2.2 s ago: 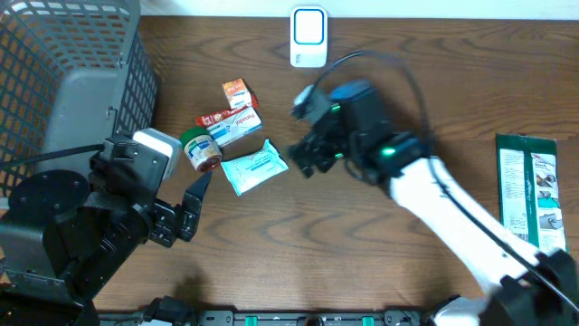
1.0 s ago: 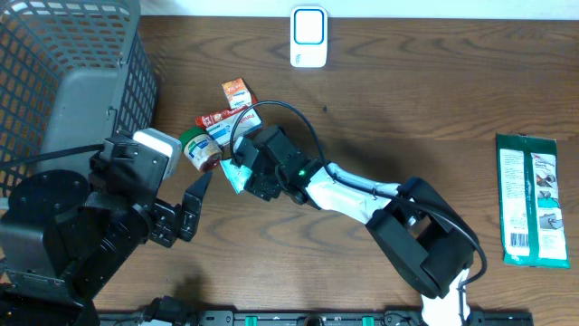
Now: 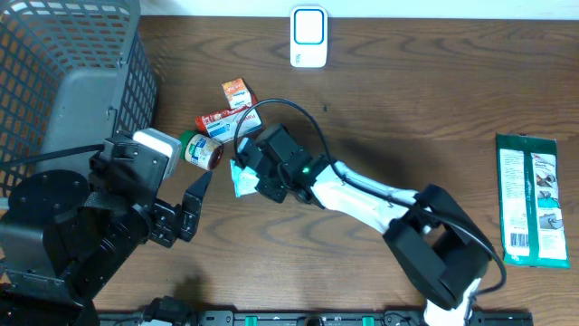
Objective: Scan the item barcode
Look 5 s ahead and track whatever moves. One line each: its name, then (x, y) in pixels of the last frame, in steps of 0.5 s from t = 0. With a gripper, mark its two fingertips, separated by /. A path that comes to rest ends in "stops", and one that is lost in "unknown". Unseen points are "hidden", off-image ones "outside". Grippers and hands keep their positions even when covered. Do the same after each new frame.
light teal wipes packet: (260, 174) (261, 177) (261, 177) (260, 176) (261, 166) (274, 145) (325, 111) (349, 98) (363, 92) (360, 82) (343, 68)
robot's right gripper: (262, 176)/(262, 176) (260, 185)/(275, 158) (261, 198)/(265, 164) (261, 186)/(262, 174) (257, 182)/(257, 182) (266, 155)/(267, 154) (331, 112)/(331, 112) (366, 98)/(366, 97) (366, 97)/(366, 97) (367, 91)/(367, 91) (352, 66)/(352, 66)

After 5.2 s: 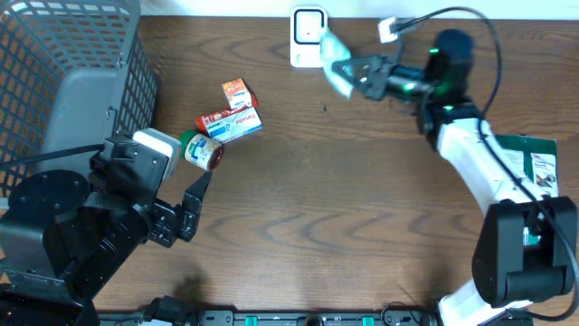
light teal wipes packet: (336, 62) (324, 15) (312, 24) (310, 25) (312, 28) (313, 25) (313, 19) (322, 20) (336, 25) (364, 28) (452, 72)
robot's right gripper: (332, 68)/(333, 68) (336, 30)/(336, 29) (320, 33)/(320, 32) (317, 36)/(318, 36) (322, 41)/(323, 40) (307, 40)/(307, 39) (319, 36)/(319, 35) (323, 27)/(324, 27) (320, 29)/(320, 28) (379, 36)/(380, 36) (465, 84)/(466, 83)

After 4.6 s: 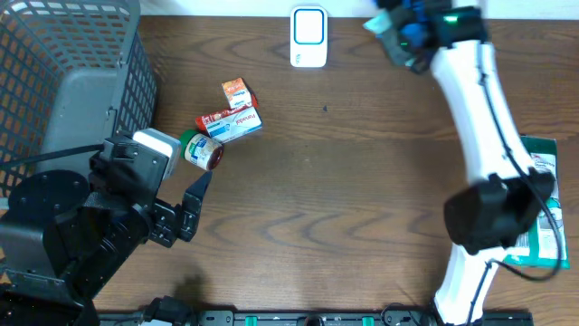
light teal wipes packet: (387, 24) (468, 83) (506, 158) (502, 167) (498, 176) stops
small orange and white pack: (238, 95) (238, 95) (238, 95) (238, 95) (238, 95) (237, 95) (235, 95) (231, 83) (228, 68) (224, 53) (250, 32)
robot's right gripper: (402, 38)/(403, 38) (474, 107)/(475, 107) (504, 163)/(505, 164) (470, 147)/(513, 156) (309, 109)/(345, 84) (230, 77)/(257, 51) (220, 102)/(239, 82) (227, 104)/(245, 87) (233, 96)/(241, 89) (222, 70)/(227, 66) (270, 17)/(271, 18)

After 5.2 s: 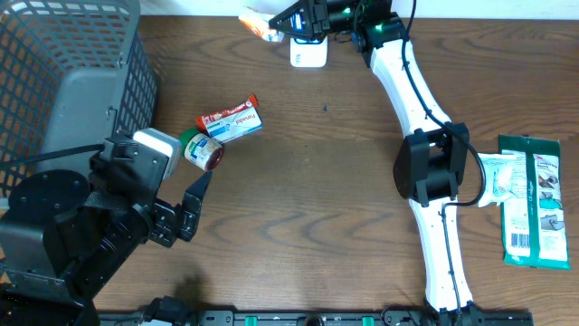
small orange and white pack: (261, 24) (257, 32) (246, 37) hidden (362, 95) (345, 89) (309, 90) (277, 103) (275, 110) hidden hidden
robot's right gripper: (271, 26)/(271, 28) (271, 30)/(271, 32) (249, 67)/(252, 68) (311, 86)/(318, 83) (353, 102)/(359, 101) (338, 89)/(344, 88) (276, 109)/(281, 105) (275, 113)/(279, 108) (278, 118)/(283, 113) (300, 107)/(306, 104) (309, 151)/(319, 145)

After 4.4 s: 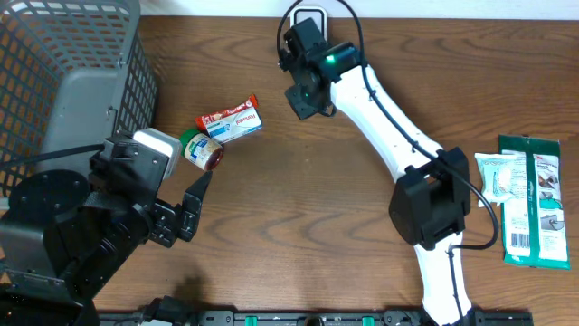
small orange and white pack: hidden hidden (313, 144) (312, 145) (312, 145) (310, 146) (313, 135) (322, 87) (292, 67) (288, 66) (284, 74)
robot's right gripper: (303, 105)/(309, 101) (311, 150)/(317, 146) (302, 143)/(323, 130) (293, 148)/(307, 139) (300, 152)/(312, 143) (301, 153)/(310, 146) (313, 147)/(313, 147) (317, 91)/(317, 91) (285, 73)/(285, 73) (286, 79)/(286, 79) (287, 92)/(287, 92)

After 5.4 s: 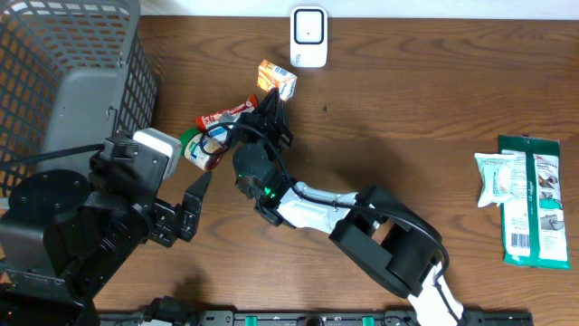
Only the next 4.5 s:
small orange and white pack: (277, 80) (317, 70) (338, 67) (328, 58) (319, 48) (324, 37) (309, 14) (309, 17) (314, 17) (314, 15)
robot's right gripper: (279, 92)/(279, 92) (320, 80)/(320, 80) (334, 73)/(334, 73) (329, 18)/(329, 18) (320, 46)/(320, 46) (325, 34)/(325, 34) (311, 21)/(311, 21) (310, 25)/(310, 25) (318, 22)/(318, 22) (317, 19)/(317, 19)

